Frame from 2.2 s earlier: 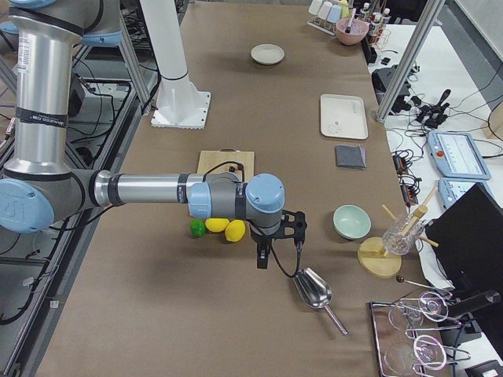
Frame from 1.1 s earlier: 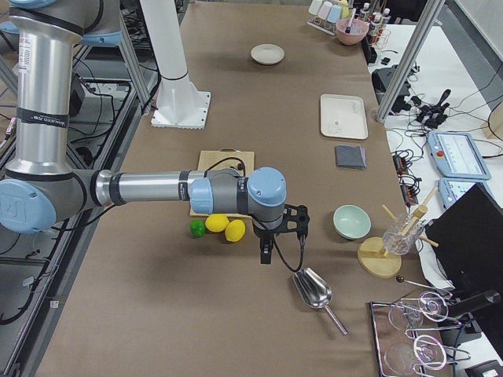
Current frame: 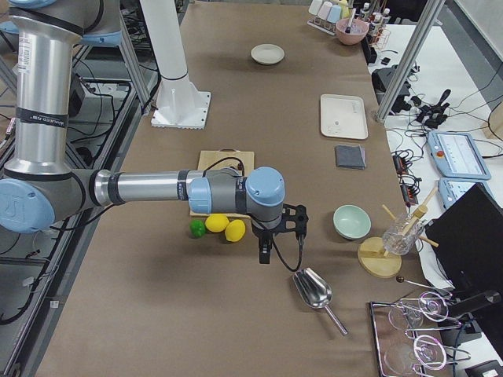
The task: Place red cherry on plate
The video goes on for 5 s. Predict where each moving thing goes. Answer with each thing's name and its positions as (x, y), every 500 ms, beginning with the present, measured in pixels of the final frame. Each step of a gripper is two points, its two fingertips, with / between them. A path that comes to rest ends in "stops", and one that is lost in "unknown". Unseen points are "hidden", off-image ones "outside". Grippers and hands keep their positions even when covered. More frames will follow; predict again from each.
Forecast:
robot's left gripper: outside outside outside outside outside outside outside outside outside outside/(275, 3) (278, 16)/(276, 19)

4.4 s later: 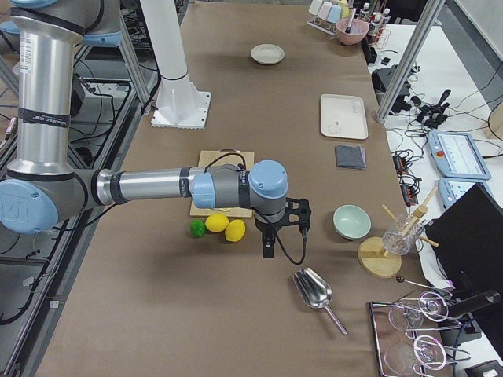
round cream plate: (267, 54) (267, 54) (267, 54) (267, 54) (267, 54) (266, 52) (265, 49) (279, 43) (290, 64) (289, 83) (277, 97)
robot's left gripper: outside/(275, 1) (279, 11)/(276, 15) (274, 32)/(271, 37) (268, 41)/(265, 46) (265, 46)/(261, 50) (262, 49)/(261, 49) (265, 42)/(264, 42) (277, 36)/(277, 36) (291, 52)/(292, 52) (283, 81)/(283, 81) (265, 96)/(265, 97)
robot's right gripper: (270, 225)/(269, 253) (269, 224)/(269, 251) (269, 222)/(269, 250) (269, 222)/(269, 249) (269, 222)/(269, 249) (269, 222)/(269, 249) (270, 221)/(270, 248) (270, 219)/(271, 246) (276, 200)/(278, 225) (289, 164)/(291, 186) (283, 146)/(285, 166)

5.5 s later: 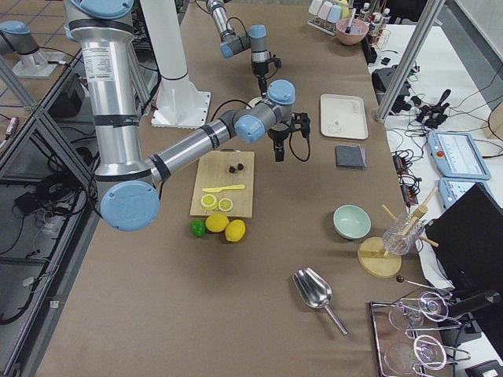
dark red cherry pair: (236, 168) (236, 168) (236, 168) (236, 168) (236, 168) (237, 166) (245, 148) (254, 126) (262, 112) stops
robot's left gripper: (262, 98)/(263, 99) (274, 88)/(276, 92) (286, 81)/(287, 86) (288, 79)/(289, 85) (289, 79)/(290, 85) (289, 79)/(290, 85) (290, 78)/(291, 84) (301, 66)/(300, 73) (302, 60)/(301, 68) stops
robot's right gripper: (276, 142)/(278, 161) (264, 142)/(267, 159) (251, 149)/(253, 166) (244, 156)/(247, 173) (239, 161)/(241, 173) (239, 163)/(240, 168) (245, 151)/(246, 156) (257, 122)/(258, 127) (265, 105)/(267, 109) (269, 102)/(270, 105) (266, 106)/(267, 110)

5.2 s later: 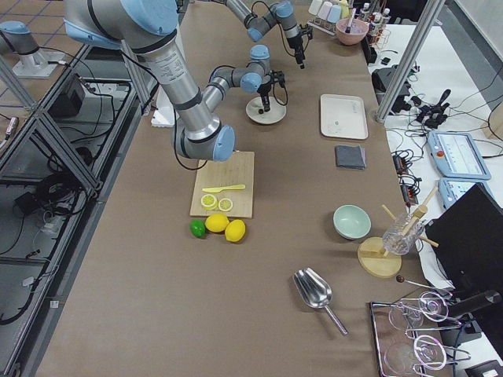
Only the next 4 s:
robot's left gripper: (302, 60)/(301, 69) (303, 58)/(302, 66) (307, 32)/(305, 41) outside outside outside stops
robot's right gripper: (265, 106)/(266, 111) (267, 94)/(270, 106) (285, 106)/(287, 120) (295, 144)/(300, 162) (281, 199)/(285, 223) (260, 236)/(263, 264) (256, 243)/(258, 272) (256, 245)/(257, 274) (259, 243)/(261, 272)

